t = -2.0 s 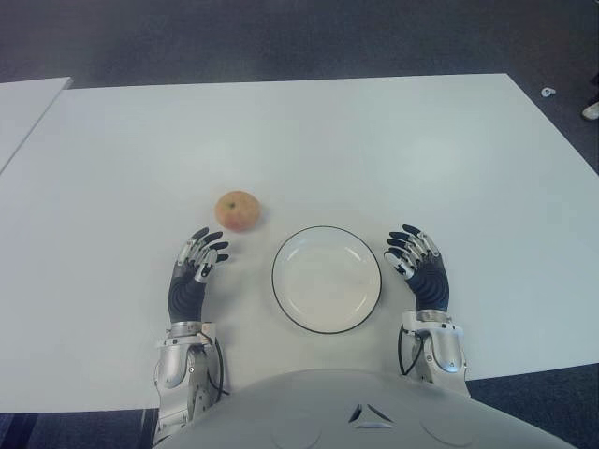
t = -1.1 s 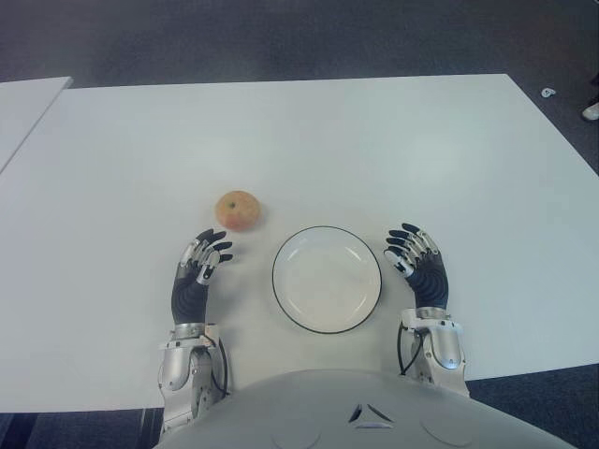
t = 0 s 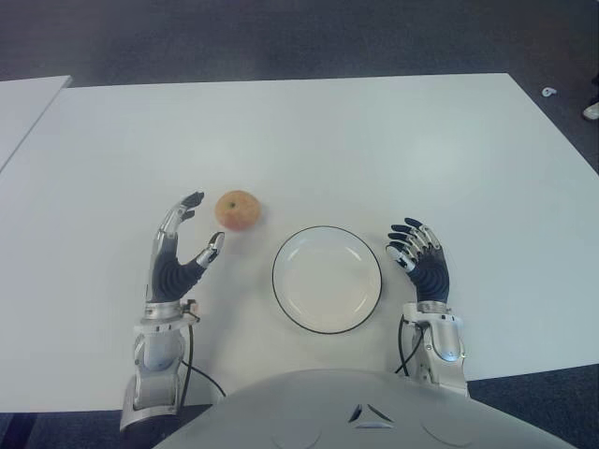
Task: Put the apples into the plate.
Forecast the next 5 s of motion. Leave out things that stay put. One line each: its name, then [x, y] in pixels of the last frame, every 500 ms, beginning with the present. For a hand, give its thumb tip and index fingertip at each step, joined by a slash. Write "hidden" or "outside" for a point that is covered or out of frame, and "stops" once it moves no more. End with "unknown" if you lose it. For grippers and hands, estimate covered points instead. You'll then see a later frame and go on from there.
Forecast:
red-yellow apple: [238, 210] [238, 210] [238, 210] [238, 210] [238, 210] [238, 210] [240, 209] [243, 208] [243, 208] [249, 211] [249, 215]
left robot hand: [223, 234]/[199, 193] [238, 239]/[214, 189] [238, 234]/[221, 184] [238, 233]/[224, 184] [239, 231]/[227, 183] [241, 230]/[230, 183] [246, 229]/[234, 185] [250, 228]/[234, 187] [249, 229]/[236, 187] [253, 234]/[241, 190] [252, 238]/[243, 194]

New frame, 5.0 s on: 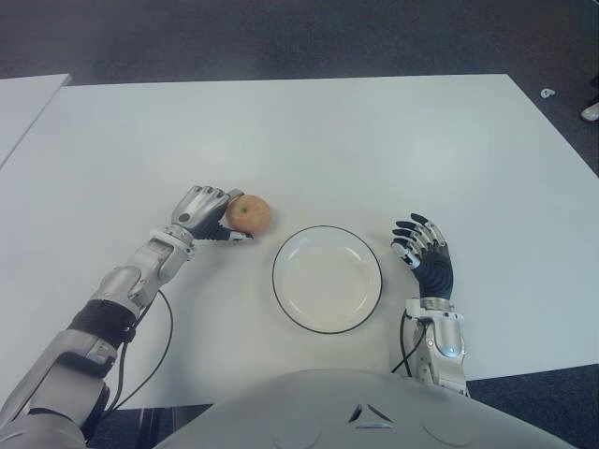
red-yellow apple: [249, 215] [250, 216] [252, 216] [256, 217] [271, 229] [284, 236] [285, 236] [287, 236] [283, 231] [278, 226] [276, 218]
white plate with dark rim: [327, 279] [327, 279] [327, 279] [327, 279] [330, 282] [342, 292] [342, 292] [342, 292] [339, 290] [337, 289] [334, 287]
left robot hand: [252, 238]/[243, 194] [253, 239]/[244, 195] [256, 240]/[246, 194] [261, 242]/[252, 194] [271, 254]/[268, 206] [280, 262]/[285, 210] [281, 262]/[287, 210] [283, 262]/[290, 210] [278, 257]/[285, 206] [273, 252]/[281, 201] [271, 244]/[279, 192]
right robot hand: [392, 243]/[410, 214] [391, 242]/[408, 214] [390, 239]/[403, 213] [387, 235]/[393, 213] [387, 234]/[393, 213] [388, 232]/[395, 212] [389, 232]/[395, 212] [389, 231]/[396, 211] [385, 228]/[392, 209] [382, 226]/[389, 206] [379, 223]/[386, 203]

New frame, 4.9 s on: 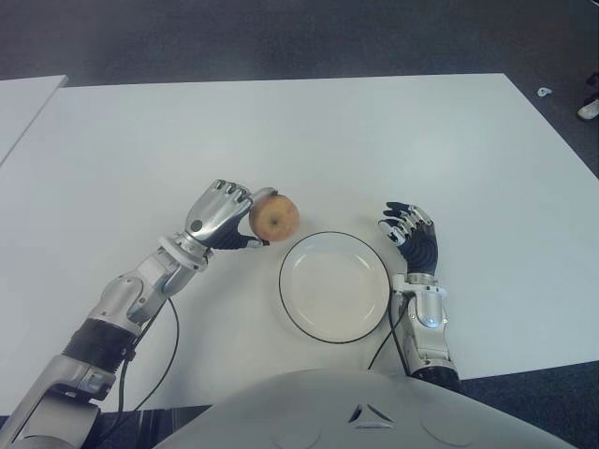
red-yellow apple: [274, 218] [283, 220] [299, 236] [306, 252] [313, 269] [320, 281] [321, 283] [320, 282] [322, 277] [334, 268] [347, 259]
left robot hand: [270, 243]/[277, 192] [276, 246]/[286, 195] [291, 261]/[305, 209] [296, 277]/[313, 226] [302, 293]/[322, 242] [308, 304]/[329, 254] [311, 309]/[327, 255] [315, 308]/[325, 250] [318, 296]/[323, 232] [309, 269]/[306, 207] [300, 242]/[288, 182]

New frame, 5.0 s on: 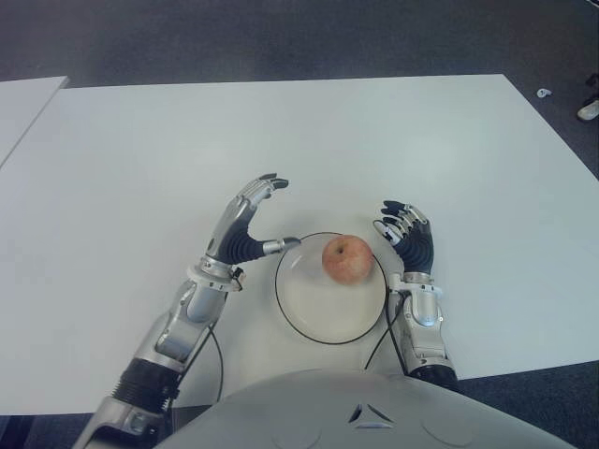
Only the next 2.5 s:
left robot hand: [300, 242]/[288, 182] [283, 235]/[274, 194] [265, 227]/[260, 205] [255, 223]/[252, 213] [255, 225]/[253, 217] [256, 226]/[255, 219]
right robot hand: [373, 223]/[383, 202] [372, 223]/[380, 203] [371, 224]/[378, 204] [371, 226]/[377, 205] [377, 234]/[382, 212] [384, 244]/[388, 222]

